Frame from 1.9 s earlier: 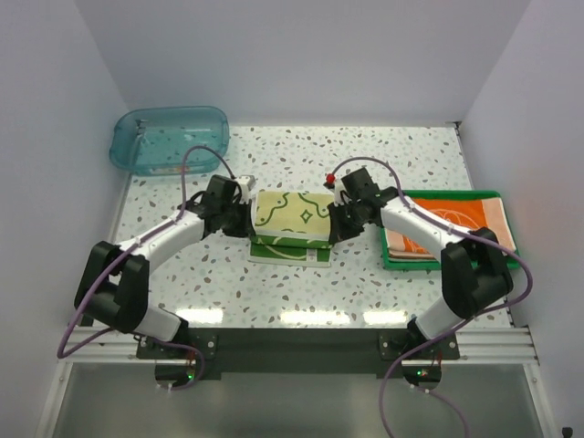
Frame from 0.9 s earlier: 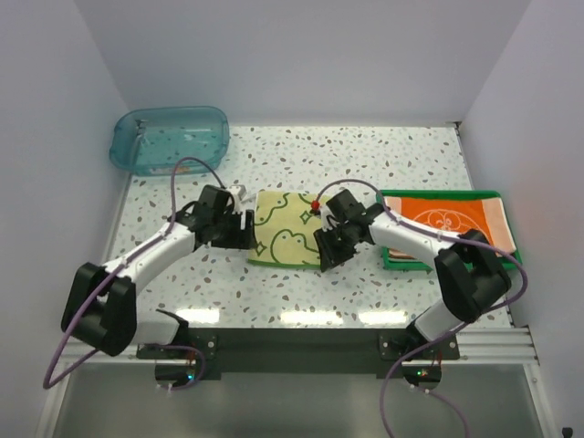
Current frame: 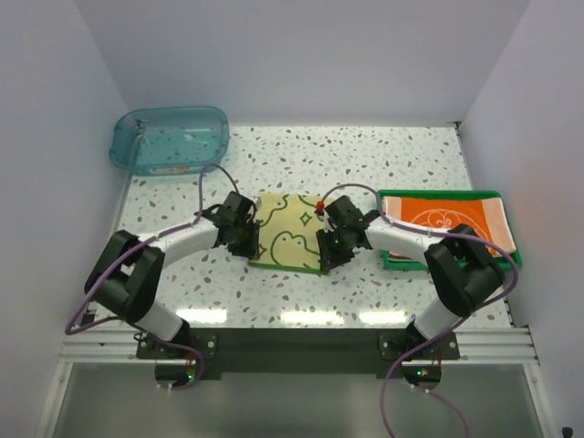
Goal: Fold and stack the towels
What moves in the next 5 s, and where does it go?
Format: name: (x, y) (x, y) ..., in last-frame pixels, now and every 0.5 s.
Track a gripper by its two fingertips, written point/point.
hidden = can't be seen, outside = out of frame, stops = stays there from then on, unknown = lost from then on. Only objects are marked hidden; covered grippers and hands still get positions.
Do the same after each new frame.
yellow towel with green pattern: (289, 233) (286, 237) (284, 240) (282, 238) (280, 235) (279, 235) (279, 235) (279, 235) (277, 233) (281, 229) (288, 231)
robot's left gripper: (253, 257)/(259, 257) (244, 239)/(262, 240) (259, 210)/(265, 211) (250, 205)/(264, 207) (236, 178)/(253, 188) (242, 190)/(254, 201) (246, 196)/(254, 205) (243, 197)/(250, 203) (243, 197)/(246, 200) (246, 196)/(246, 196) (253, 199)/(253, 199)
robot's right gripper: (321, 269)/(326, 268) (324, 244)/(330, 242) (317, 208)/(322, 207) (325, 205)/(330, 204) (317, 189)/(327, 182) (311, 198)/(318, 193) (313, 201)/(315, 199) (314, 202)/(314, 202) (315, 201)/(315, 201) (318, 196)/(318, 196) (324, 187)/(324, 187)

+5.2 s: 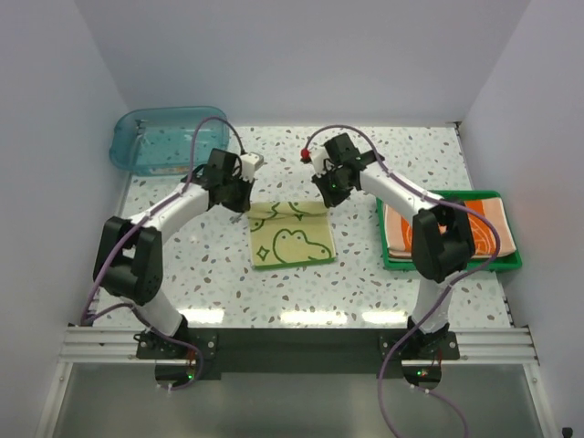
yellow towel with green pattern: (291, 235) (291, 242) (292, 247) (292, 248) (291, 247) (290, 247) (290, 248) (290, 250) (288, 248) (284, 247) (282, 247)
robot's left gripper: (249, 207)/(249, 208) (251, 240)/(252, 240) (253, 256)/(254, 256) (251, 256)/(252, 256) (250, 255)/(252, 256) (242, 248)/(259, 252) (260, 250)/(268, 252) (257, 268)/(260, 268) (249, 261)/(252, 261) (245, 255)/(252, 255) (273, 224)/(301, 235)
robot's right gripper: (327, 204)/(328, 204) (333, 228)/(333, 228) (334, 237)/(334, 237) (332, 242)/(332, 242) (330, 246)/(331, 246) (326, 258)/(331, 256) (317, 246)/(321, 244) (322, 262)/(326, 261) (315, 231)/(319, 230) (317, 235)/(320, 234) (343, 213)/(372, 213)

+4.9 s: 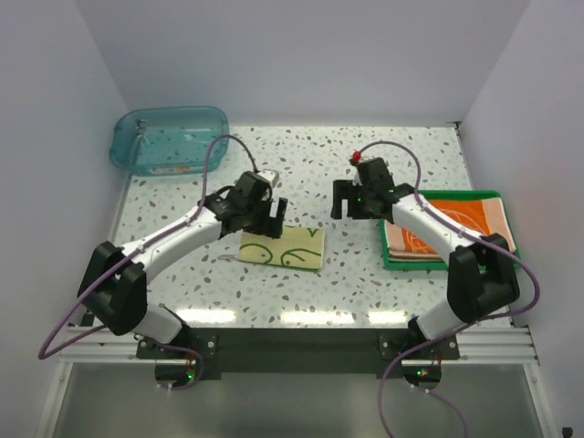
yellow towel with green pattern: (282, 247) (281, 246) (281, 245) (279, 245) (262, 235) (265, 235) (265, 235) (269, 236) (313, 233) (383, 224) (408, 218)
robot's left gripper: (255, 226)/(282, 233) (310, 249)/(327, 262) (316, 256)/(327, 267) (315, 260)/(318, 263) (294, 250)/(294, 250) (299, 246)/(299, 246) (299, 246)/(299, 246) (293, 244)/(305, 249) (258, 205)/(288, 212) (210, 208)/(242, 212) (206, 208)/(238, 212)
robot's right gripper: (332, 216)/(357, 215) (363, 214)/(394, 215) (373, 219)/(405, 222) (367, 219)/(399, 222) (339, 208)/(365, 217) (304, 227)/(325, 241) (290, 229)/(304, 243) (301, 244)/(301, 244) (335, 227)/(335, 227) (412, 202)/(412, 202) (446, 197)/(446, 197)

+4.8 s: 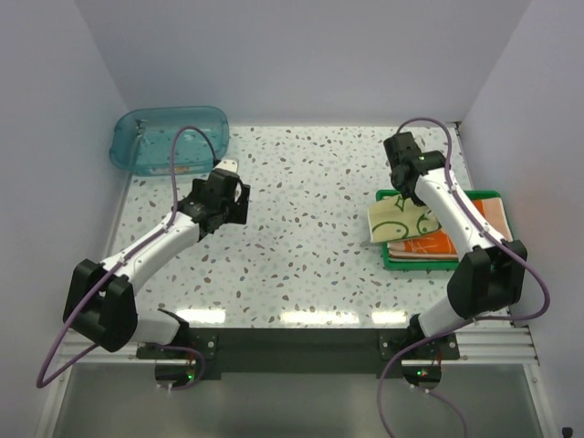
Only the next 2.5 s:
yellow towel with green pattern: (404, 219) (415, 217) (426, 220) (433, 222) stops
robot's left gripper: (206, 208)/(238, 212) (206, 208)/(238, 211) (206, 206)/(237, 210) (206, 206)/(239, 209) (197, 204)/(231, 203) (148, 218)/(183, 208)
robot's right gripper: (442, 199)/(442, 199) (450, 195)/(450, 195) (456, 203)/(456, 203) (447, 214)/(476, 205) (483, 194)/(522, 217) (484, 237)/(527, 257)

